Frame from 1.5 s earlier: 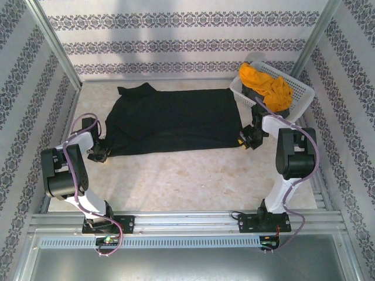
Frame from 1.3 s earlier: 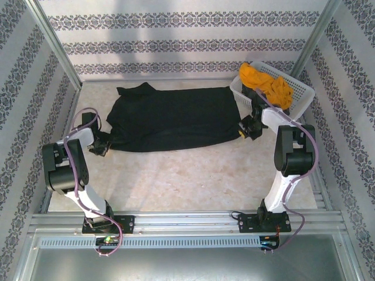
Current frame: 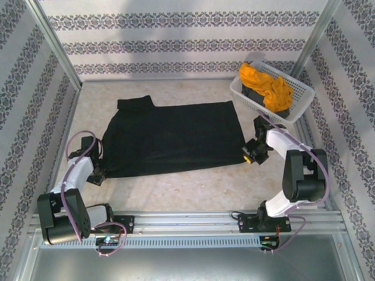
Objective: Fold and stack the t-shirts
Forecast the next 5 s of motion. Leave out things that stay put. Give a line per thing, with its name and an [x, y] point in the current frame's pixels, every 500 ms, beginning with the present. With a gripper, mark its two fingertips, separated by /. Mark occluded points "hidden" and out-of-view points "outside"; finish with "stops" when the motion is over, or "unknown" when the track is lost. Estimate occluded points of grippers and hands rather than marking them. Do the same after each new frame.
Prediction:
black t-shirt: [172, 138] [174, 145] [176, 153] stops
robot's left gripper: [101, 176]/[102, 176] [100, 185]/[100, 185] [96, 190]/[99, 181] [105, 134]/[109, 127] [119, 110]/[123, 105] [125, 110]/[129, 106] [132, 106]/[133, 106] [129, 100]/[130, 100] [129, 106]/[129, 106] [129, 108]/[129, 108] [125, 110]/[125, 109]
robot's right gripper: [248, 160]/[248, 160] [252, 177]/[252, 177] [255, 182]/[259, 187] [239, 136]/[245, 140] [235, 125]/[241, 128] [237, 123]/[243, 126] [241, 119]/[247, 123] [245, 115]/[251, 118] [246, 115]/[252, 118] [242, 116]/[249, 120] [239, 119]/[245, 122]

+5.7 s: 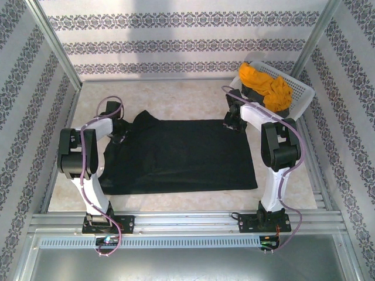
black t-shirt: [177, 155] [159, 148] [159, 148] [159, 148] [158, 147] [157, 147] [156, 150] [158, 155] [160, 160] stops
robot's left gripper: [126, 135]/[127, 135] [106, 132]/[106, 131] [108, 126]/[108, 125] [109, 118]/[109, 118] [109, 113]/[109, 112] [101, 107]/[102, 107] [90, 131]/[90, 131] [90, 161]/[90, 160] [88, 171]/[88, 171] [89, 177]/[89, 177] [86, 173]/[91, 165]
robot's right gripper: [229, 128]/[235, 130] [221, 117]/[228, 120] [212, 106]/[219, 108] [215, 107]/[220, 109] [217, 107]/[217, 107] [217, 100]/[217, 100] [225, 112]/[225, 112] [229, 125]/[229, 125] [229, 131]/[230, 131] [231, 136]/[234, 137] [229, 135]/[233, 137]

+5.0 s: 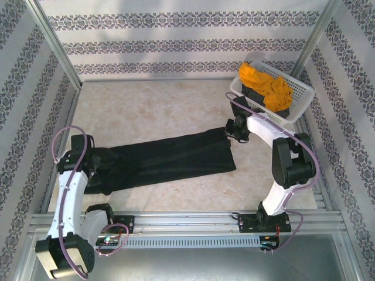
black t-shirt: [159, 161] [159, 162] [159, 162] [159, 162] [177, 150] [177, 150] [177, 150] [177, 150] [177, 151] [177, 152] [178, 155]
robot's left gripper: [86, 172]/[91, 165] [98, 158]/[103, 151] [103, 150]/[108, 144] [141, 148]/[145, 145] [164, 138]/[169, 134] [138, 124]/[144, 120] [139, 142]/[147, 140] [145, 145]/[147, 145] [151, 147]/[151, 147] [159, 167]/[159, 166] [159, 176]/[159, 176]
robot's right gripper: [229, 135]/[233, 136] [226, 144]/[226, 144] [225, 143]/[227, 144] [216, 142]/[220, 143] [238, 135]/[241, 137] [226, 126]/[233, 129] [213, 133]/[219, 136] [211, 133]/[217, 136] [210, 132]/[217, 135] [212, 135]/[218, 138] [219, 142]/[225, 145]

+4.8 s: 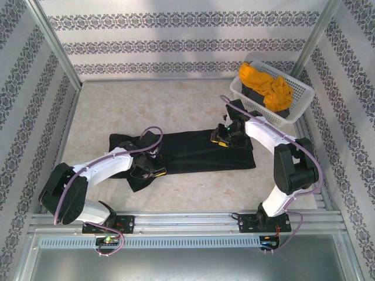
black t-shirt: [178, 155] [178, 155] [178, 155] [178, 155] [178, 155] [176, 155] [176, 154] [176, 153] [175, 153] [174, 153] [172, 146]
robot's left gripper: [163, 173]/[163, 173] [153, 177]/[159, 175] [124, 177]/[131, 171] [123, 172]/[128, 168] [126, 169]/[126, 168] [119, 158]/[119, 158] [118, 151]/[118, 150] [116, 147]/[117, 147] [113, 147]/[117, 145] [118, 146]/[121, 143] [133, 141]/[136, 138]
robot's right gripper: [214, 140]/[220, 143] [225, 142]/[230, 145] [213, 142]/[219, 144] [211, 142]/[217, 145] [211, 142]/[216, 145] [210, 138]/[215, 140] [212, 139]/[218, 142] [215, 143]/[220, 146] [227, 147]/[232, 150] [230, 141]/[234, 143] [234, 148]/[237, 149]

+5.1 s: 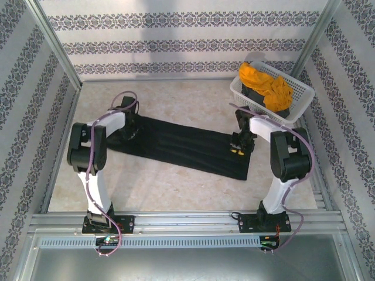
black t-shirt: [172, 145] [181, 143] [190, 142] [190, 142] [190, 142] [189, 142] [188, 141] [187, 141] [186, 138] [185, 131] [183, 125]
robot's left gripper: [135, 136]/[138, 133] [171, 99]/[175, 96] [173, 102]/[179, 97] [161, 142]/[167, 137] [170, 184]/[178, 180] [164, 197]/[173, 193] [164, 200]/[171, 196] [179, 197]/[179, 197] [164, 201]/[164, 200] [165, 174]/[166, 174] [164, 136]/[165, 136]
robot's right gripper: [235, 151]/[239, 153] [219, 181]/[223, 182] [206, 177]/[213, 181] [229, 181]/[236, 184] [225, 186]/[230, 187] [208, 190]/[208, 190] [205, 190]/[206, 190] [211, 193]/[212, 193] [213, 200]/[213, 200] [210, 173]/[210, 173] [204, 132]/[204, 132]

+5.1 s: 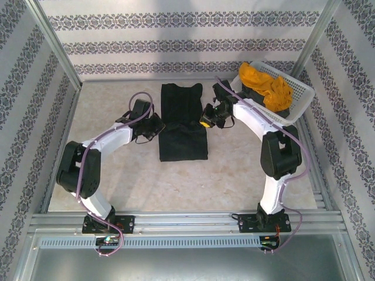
black t-shirt: [183, 124] [182, 120] [182, 120] [183, 119] [182, 117] [183, 136] [182, 143] [180, 129] [181, 127] [183, 124] [185, 121]
robot's left gripper: [163, 127]/[163, 127] [163, 120]/[168, 115] [152, 140]/[159, 133] [160, 155]/[165, 148] [166, 144]/[167, 144] [164, 174]/[165, 173] [162, 158]/[163, 157] [160, 117]/[160, 117] [159, 110]/[165, 104] [166, 134]/[174, 126] [186, 143]/[190, 134]
robot's right gripper: [203, 124]/[203, 124] [199, 114]/[204, 118] [207, 129]/[215, 135] [200, 151]/[207, 158] [202, 147]/[202, 147] [207, 177]/[207, 177] [208, 165]/[208, 166] [203, 120]/[204, 120] [203, 105]/[208, 110] [213, 114]/[221, 122] [217, 130]/[225, 138]

